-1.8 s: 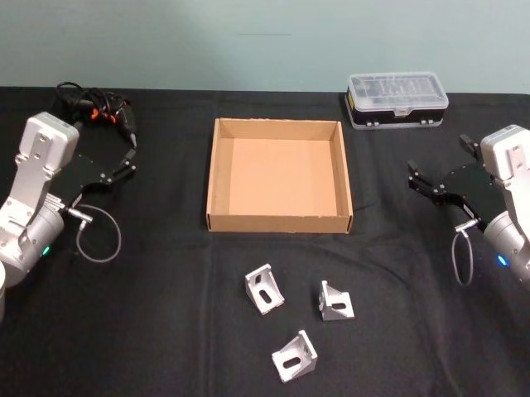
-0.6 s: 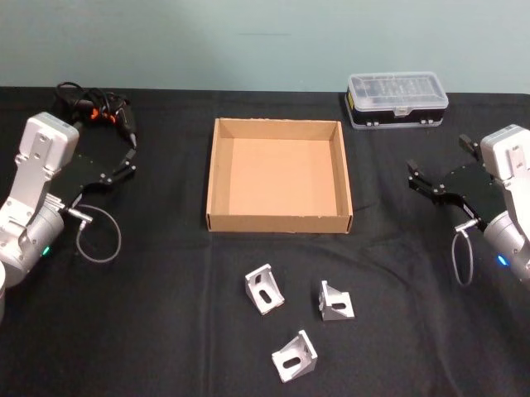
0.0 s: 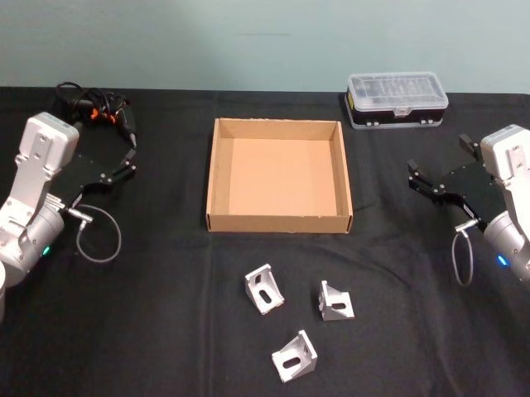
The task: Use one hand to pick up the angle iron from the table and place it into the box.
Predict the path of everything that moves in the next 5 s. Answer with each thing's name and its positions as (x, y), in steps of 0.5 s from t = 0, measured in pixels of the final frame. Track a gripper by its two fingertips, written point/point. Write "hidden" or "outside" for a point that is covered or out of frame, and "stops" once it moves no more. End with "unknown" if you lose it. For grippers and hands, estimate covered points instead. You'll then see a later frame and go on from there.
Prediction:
silver angle bracket: (335, 302) (335, 302) (335, 302) (335, 302) (335, 302) (335, 302) (335, 302) (335, 302) (335, 302) (335, 301) (331, 290)
robot's right gripper: (412, 165)/(461, 140) (412, 165)/(461, 140) (412, 147)/(463, 113) (383, 189)/(422, 143) (351, 286)/(365, 227) (356, 322)/(357, 260) (343, 315)/(340, 256) (330, 317)/(325, 261) (329, 328)/(320, 273) (327, 317)/(322, 285) (325, 307)/(321, 281)

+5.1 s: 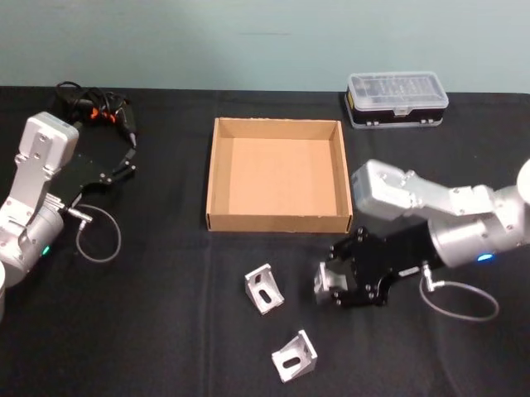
silver angle bracket: (330, 282) (331, 184) (325, 126) (307, 130) (303, 146) (301, 165) stops
robot's right gripper: (323, 296)/(320, 269) (325, 187)/(331, 162) (306, 127)/(317, 107) (292, 136)/(302, 118) (291, 157)/(301, 140) (287, 165)/(305, 135) (300, 161)/(322, 116) (315, 221)/(325, 161) (321, 313)/(312, 245) (328, 374)/(308, 307) (328, 379)/(305, 316)

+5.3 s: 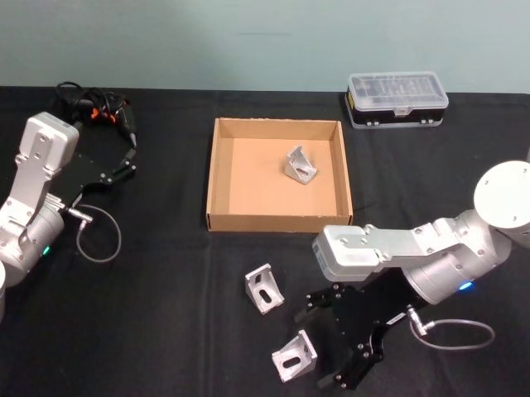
silver angle bracket: (295, 356) (295, 356) (295, 356) (295, 358) (292, 319) (306, 226) (319, 176) (324, 171) (318, 186) (312, 201) (312, 201)
robot's right gripper: (325, 383)/(302, 322) (317, 389)/(292, 328) (311, 382)/(289, 326) (307, 374)/(295, 343) (300, 344)/(291, 315) (311, 224)/(311, 196) (322, 182)/(328, 159) (327, 182)/(334, 161) (323, 193)/(330, 173) (321, 202)/(335, 163) (314, 192)/(328, 139)

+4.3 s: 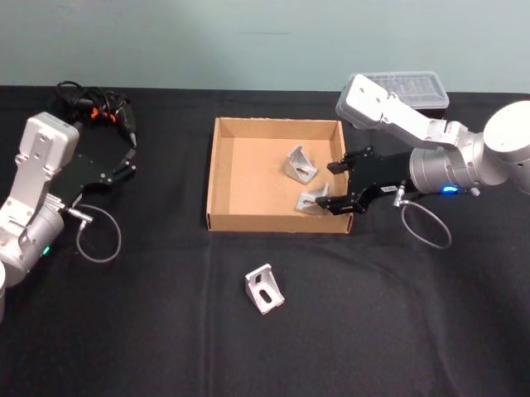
silver angle bracket: (264, 289) (264, 289) (264, 289) (264, 289) (264, 289) (264, 289) (264, 289) (264, 289) (264, 289) (262, 283) (255, 269)
robot's right gripper: (322, 202)/(332, 171) (320, 189)/(337, 141) (298, 232)/(300, 170) (293, 289)/(279, 227) (291, 289)/(270, 234) (282, 297)/(256, 246) (277, 300)/(250, 252) (274, 299)/(247, 253) (269, 299)/(244, 258) (260, 287)/(248, 266) (256, 275)/(253, 271)

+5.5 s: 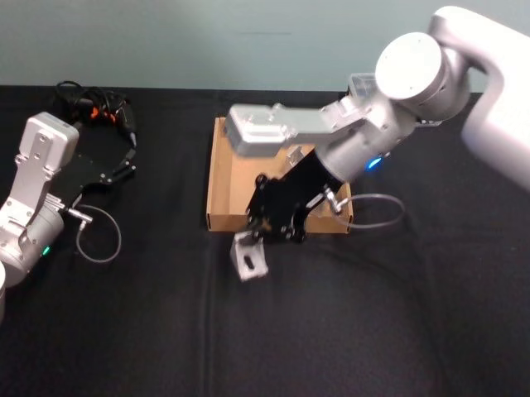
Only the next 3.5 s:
silver angle bracket: (248, 256) (262, 189) (269, 174) (265, 183) (263, 191) stops
robot's right gripper: (247, 240)/(244, 235) (267, 168)/(267, 163) (273, 161)/(274, 157) (271, 173)/(273, 169) (266, 188)/(273, 170) (269, 158)/(289, 119) (349, 140)/(389, 106) (390, 160)/(436, 135)

